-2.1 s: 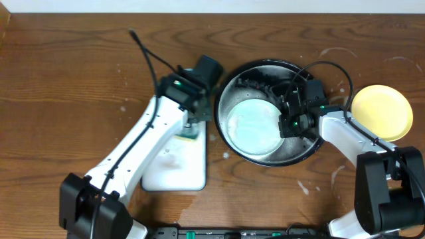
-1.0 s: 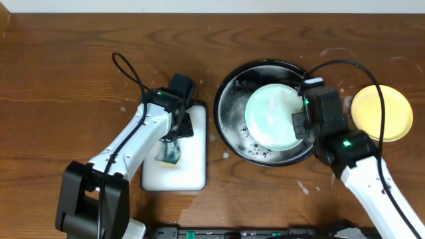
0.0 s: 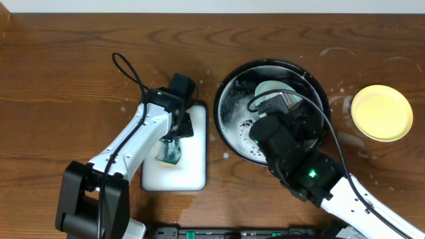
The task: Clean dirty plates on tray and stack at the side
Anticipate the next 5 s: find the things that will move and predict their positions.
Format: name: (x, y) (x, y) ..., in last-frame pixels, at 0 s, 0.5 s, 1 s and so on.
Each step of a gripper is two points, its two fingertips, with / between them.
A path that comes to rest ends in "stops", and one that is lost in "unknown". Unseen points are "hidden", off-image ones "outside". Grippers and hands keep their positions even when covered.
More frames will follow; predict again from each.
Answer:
pale green plate: (280, 103) (277, 102) (282, 100) (283, 100) (283, 100) (283, 100) (283, 100) (286, 100) (288, 100) (322, 104) (356, 108)
robot's right gripper: (302, 103)/(302, 103) (299, 105)/(299, 105) (305, 103)/(305, 103) (305, 103)/(305, 103) (305, 103)/(305, 103) (305, 103)/(305, 103) (305, 103)/(305, 103) (305, 103)/(305, 103) (314, 105)/(314, 105) (367, 108)/(367, 108) (412, 134)/(412, 136)

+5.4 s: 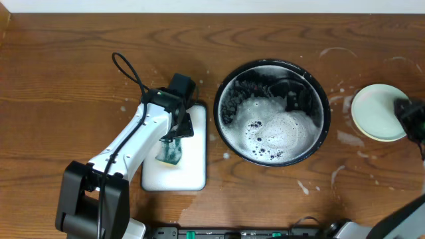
robot's left gripper: (158, 132)/(184, 129) (158, 132)/(184, 129) (158, 132)/(184, 129) (158, 132)/(184, 129) (158, 132)/(184, 129) (158, 132)/(184, 129) (158, 132)/(184, 129) (158, 132)/(184, 129) (158, 132)/(184, 129) (158, 132)/(184, 129) (162, 107)/(190, 104)
robot's right gripper: (395, 97)/(400, 106) (288, 109)/(312, 96) (281, 134)/(307, 112) (287, 159)/(320, 140) (287, 153)/(321, 137) (288, 147)/(323, 132) stops

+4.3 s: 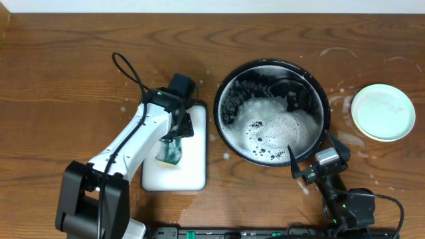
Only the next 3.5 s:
robot's left gripper: (158, 132)/(184, 129) (161, 127)/(188, 125) (127, 114)/(156, 109) (112, 138)/(140, 133) (116, 139)/(143, 134) stops

